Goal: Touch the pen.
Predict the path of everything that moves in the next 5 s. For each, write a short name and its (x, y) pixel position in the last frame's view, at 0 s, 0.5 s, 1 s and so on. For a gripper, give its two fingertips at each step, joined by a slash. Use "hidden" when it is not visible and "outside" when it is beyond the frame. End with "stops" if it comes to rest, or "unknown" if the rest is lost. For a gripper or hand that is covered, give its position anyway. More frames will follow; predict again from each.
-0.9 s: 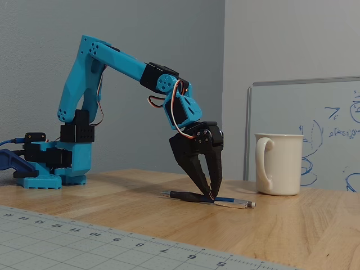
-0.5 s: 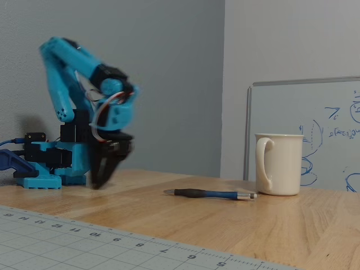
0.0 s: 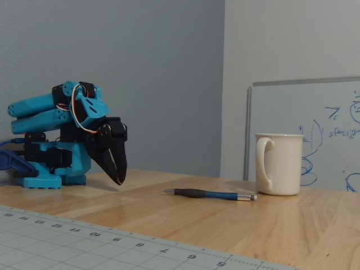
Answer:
gripper: (121, 184)/(121, 184) (121, 184)/(121, 184) (121, 184)/(121, 184) (129, 174)/(129, 174) (176, 142)/(176, 142) (200, 174)/(200, 174) (197, 183)/(197, 183) (195, 187)/(195, 187) (191, 194)/(191, 194) (191, 194)/(191, 194) unknown

